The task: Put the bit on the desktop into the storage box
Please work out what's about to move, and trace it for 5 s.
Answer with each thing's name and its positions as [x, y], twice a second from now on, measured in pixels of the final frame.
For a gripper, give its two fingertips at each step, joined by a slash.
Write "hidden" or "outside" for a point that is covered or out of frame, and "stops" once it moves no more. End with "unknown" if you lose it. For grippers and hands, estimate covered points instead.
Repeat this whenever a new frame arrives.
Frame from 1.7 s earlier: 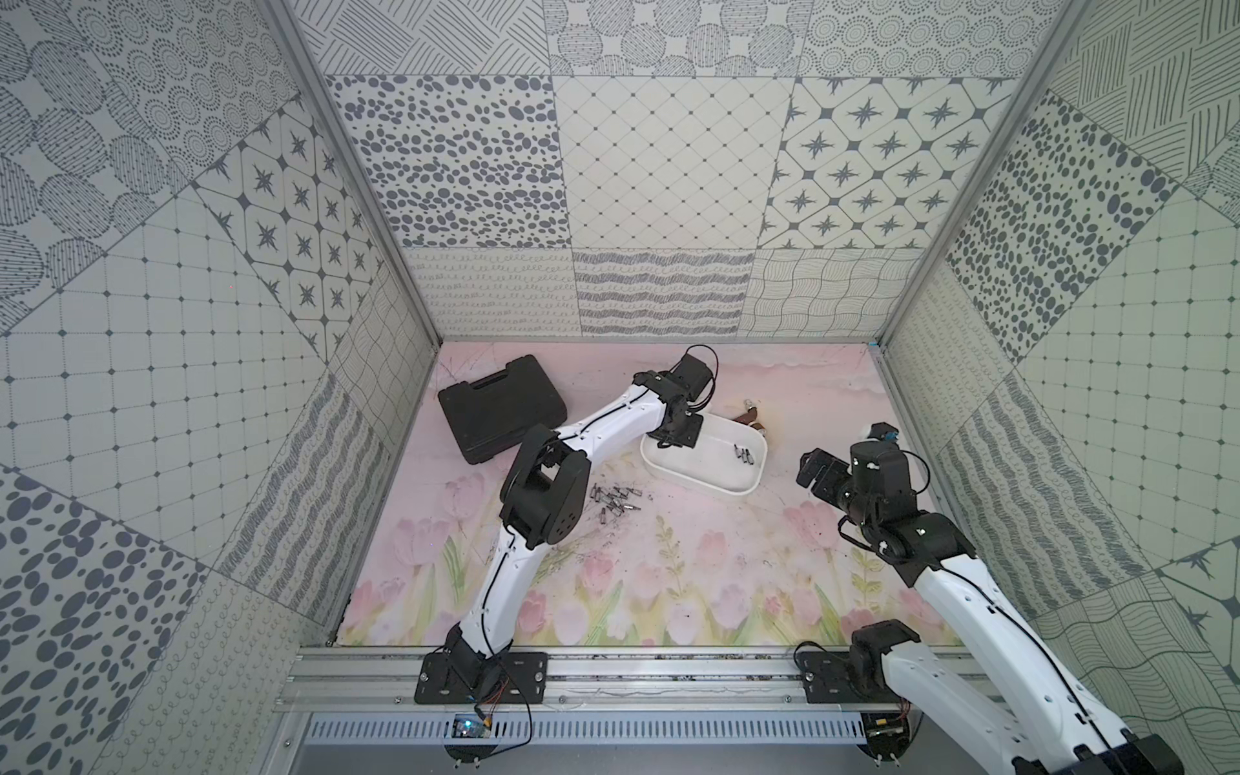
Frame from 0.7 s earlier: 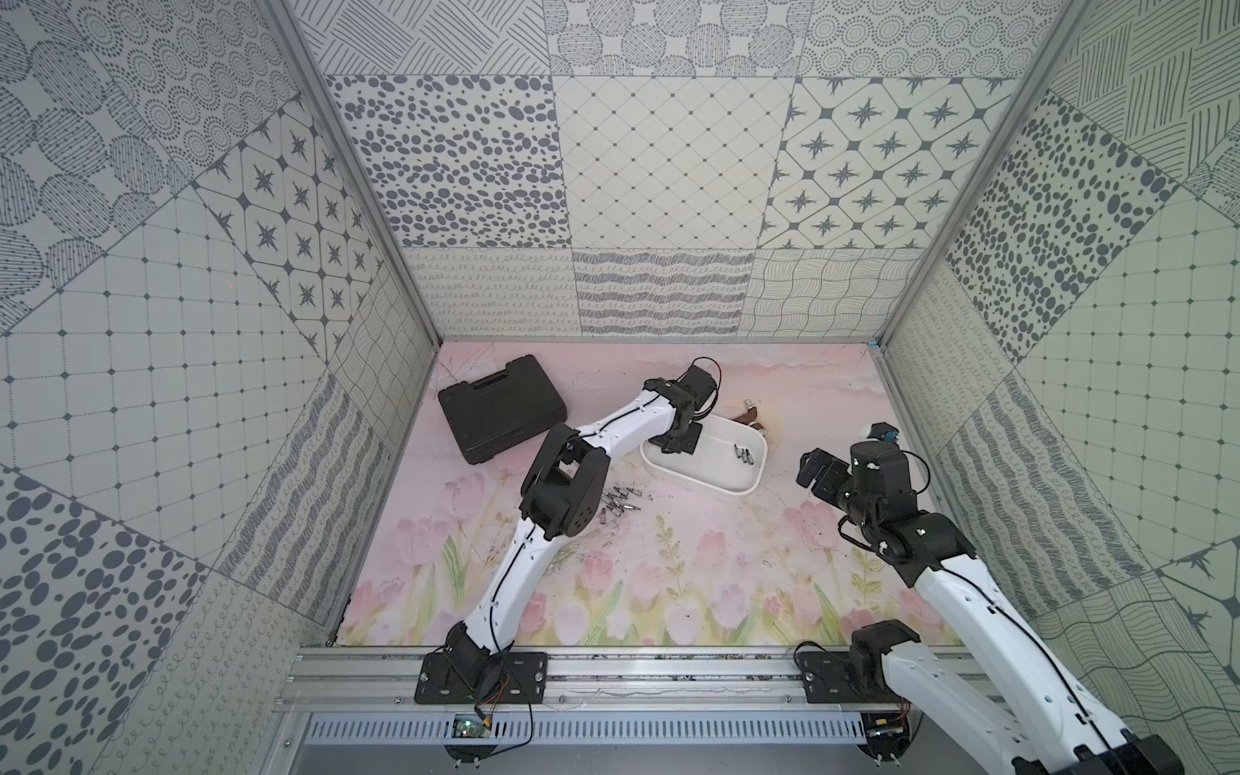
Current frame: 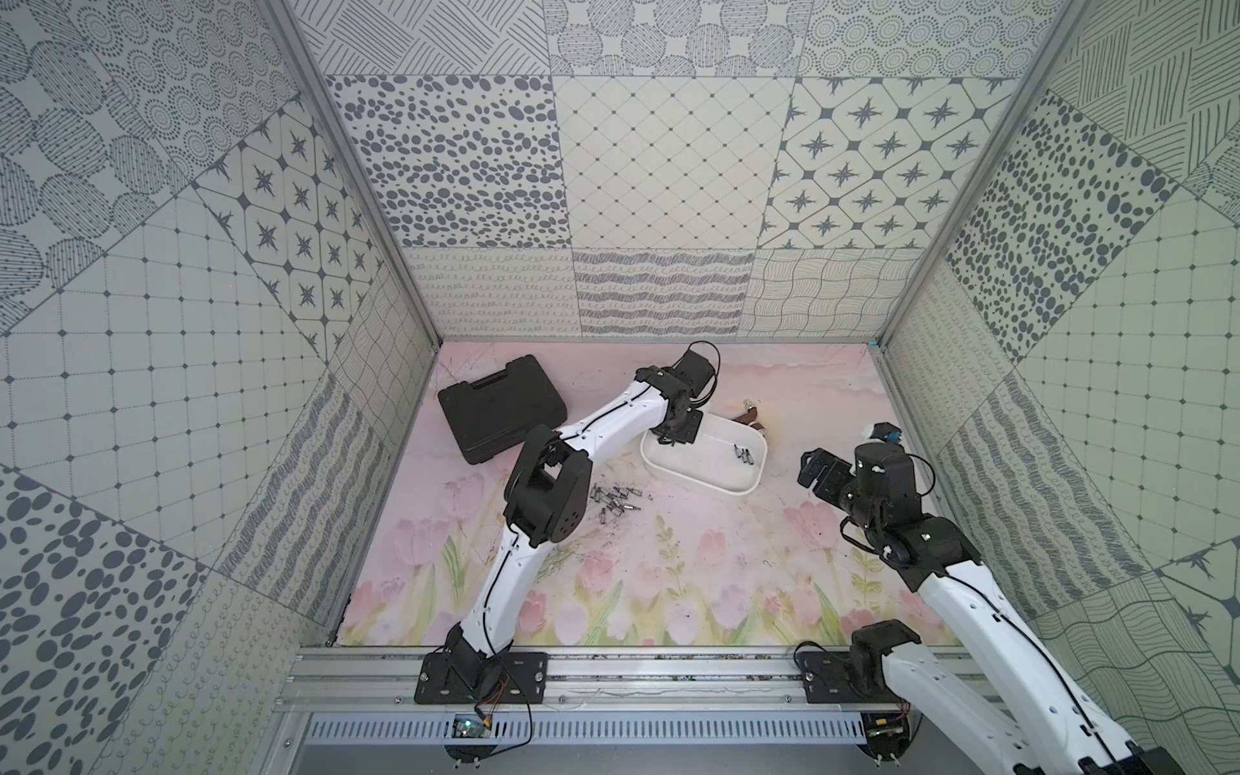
left gripper: [668, 438]/[678, 442] [637, 443]/[646, 446] [608, 463]/[617, 464] [581, 492]/[589, 490] [554, 521]/[562, 517] stops
right gripper: [802, 477]/[808, 469] [792, 471]/[797, 463] [763, 472]/[766, 463] [721, 476]/[721, 467] [678, 480]/[676, 471] [642, 500]/[637, 492] [631, 510]/[625, 502] stops

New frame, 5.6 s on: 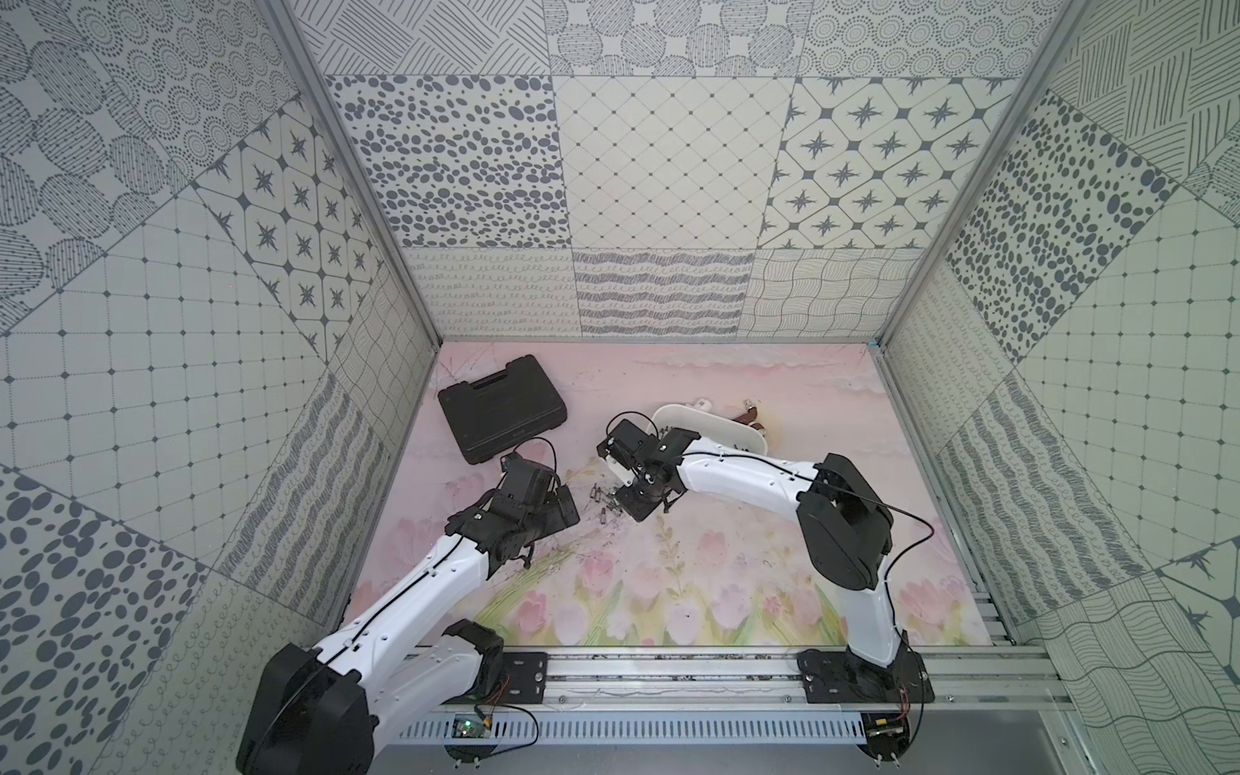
left gripper: [560, 521]/[568, 517] [560, 521]/[568, 517] [562, 523]/[570, 519] [564, 524]/[572, 520] [567, 525]/[575, 521] [568, 524]/[575, 520] [568, 522]/[575, 518] [568, 520]/[575, 516] [575, 518]/[584, 515] [584, 518]/[593, 516] [591, 519]/[601, 519]
right gripper: [635, 510]/[632, 506] [657, 471]/[653, 467] [688, 438]/[686, 432] [686, 437]/[685, 431] [685, 436]/[684, 430] [685, 436]/[685, 429] [686, 436]/[686, 428] [688, 436]/[688, 427] [707, 439]/[708, 429] [737, 445]/[739, 435] [781, 455]/[783, 446]

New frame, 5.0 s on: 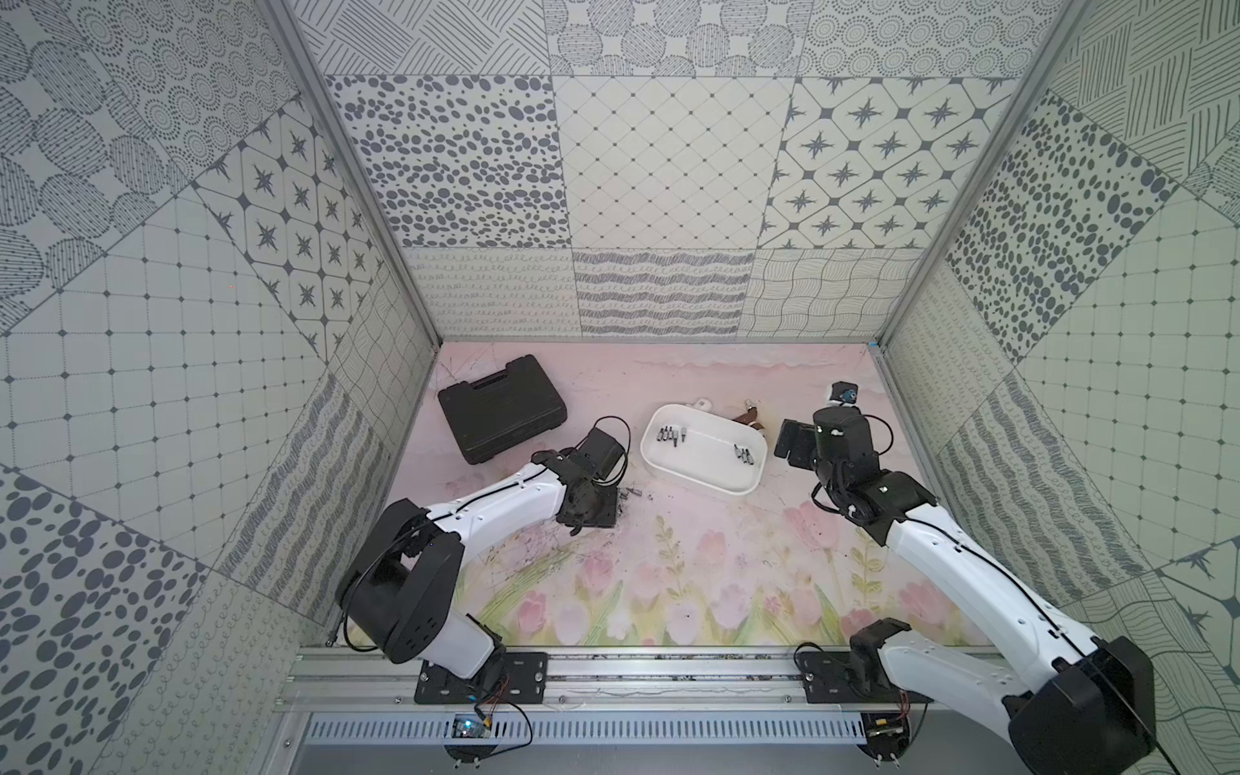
left gripper: [591, 519]/[601, 519] [596, 519]/[606, 521] [598, 519]/[605, 521] [599, 516]/[604, 518] [599, 511]/[604, 513] [604, 494]/[610, 496] [631, 465]/[637, 467] [652, 449]/[657, 451] [660, 453]/[666, 455] stops

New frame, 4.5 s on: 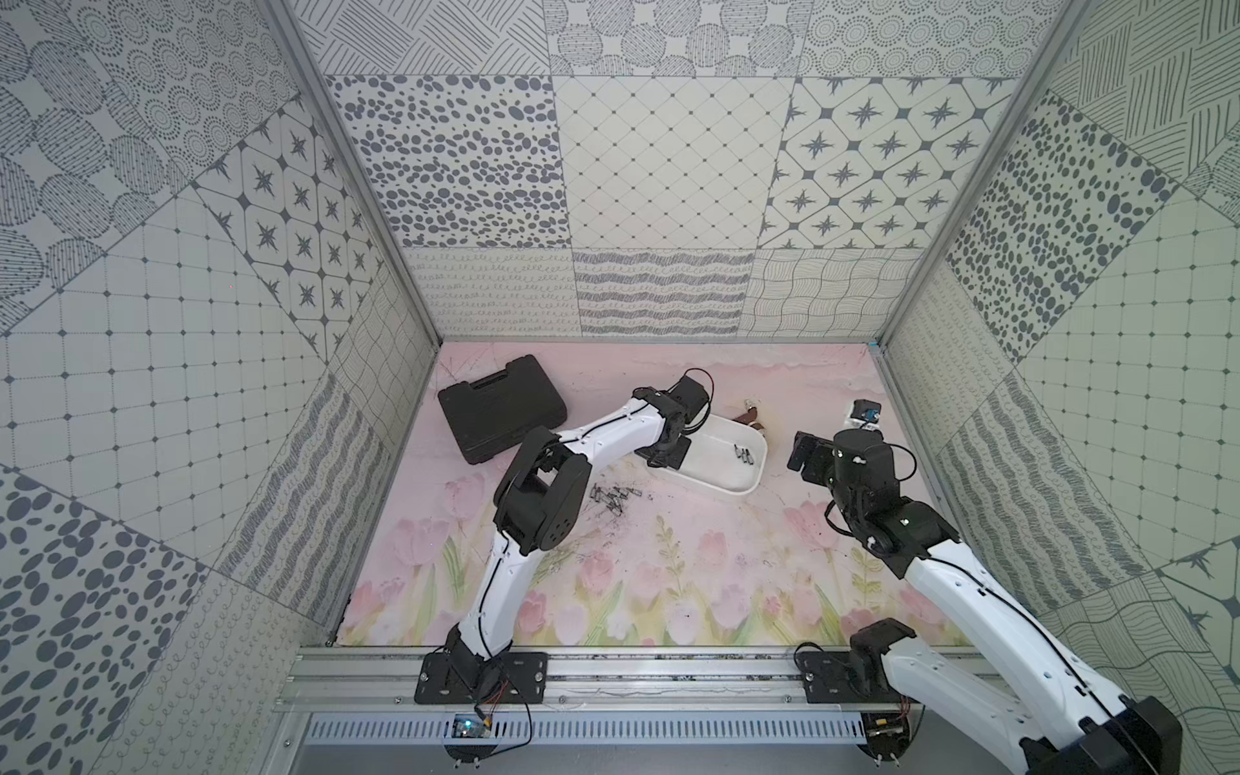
left gripper: [657, 457]/[663, 461] [655, 457]/[664, 461] [655, 456]/[665, 460] [645, 455]/[654, 459] [616, 468]/[626, 471] [586, 482]/[595, 484] [571, 490]/[581, 491] [580, 489]/[590, 489] stops

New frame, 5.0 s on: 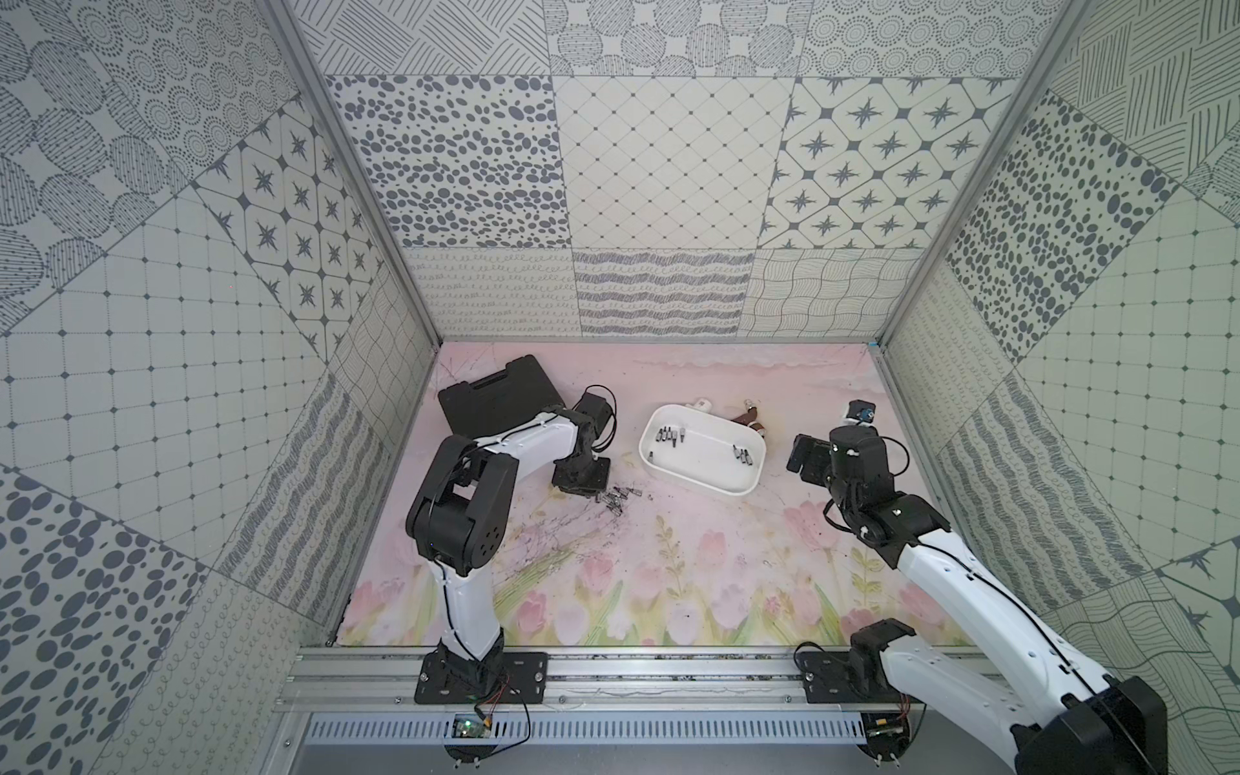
left gripper: [587, 490]/[593, 490] [587, 490]/[593, 490] [588, 476]/[594, 476] [599, 462]/[605, 462] [642, 450]/[648, 452] [656, 455]/[661, 457] [666, 459]/[672, 461] [664, 458]/[672, 461] [662, 458]/[671, 461] [655, 458]/[665, 462] [626, 462]/[635, 465]

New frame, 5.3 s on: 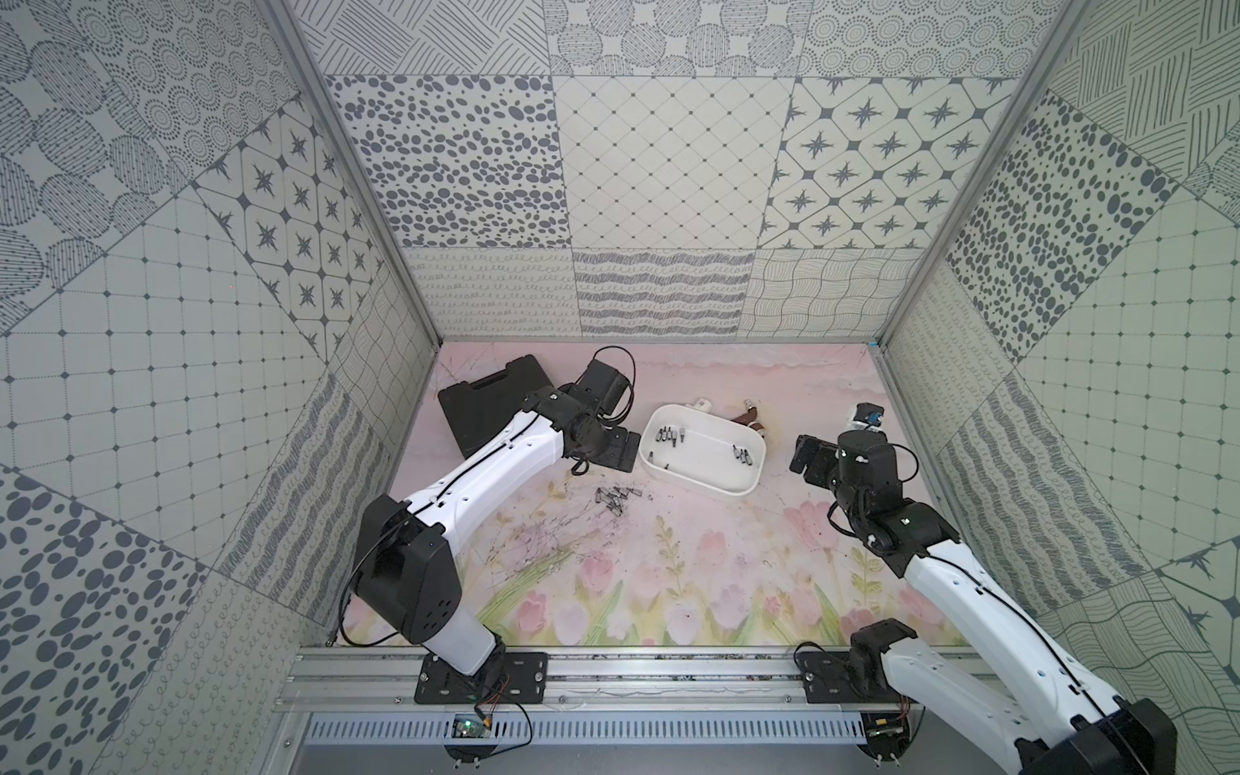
left gripper: [608, 465]/[618, 467] [593, 480]/[603, 482] [578, 495]/[588, 497] [579, 497]/[589, 499] [584, 497]/[593, 499] [588, 496]/[598, 498] [591, 496]/[599, 498] [593, 493]/[599, 494] [594, 479]/[600, 480] [611, 460]/[617, 462] [638, 443]/[644, 445]

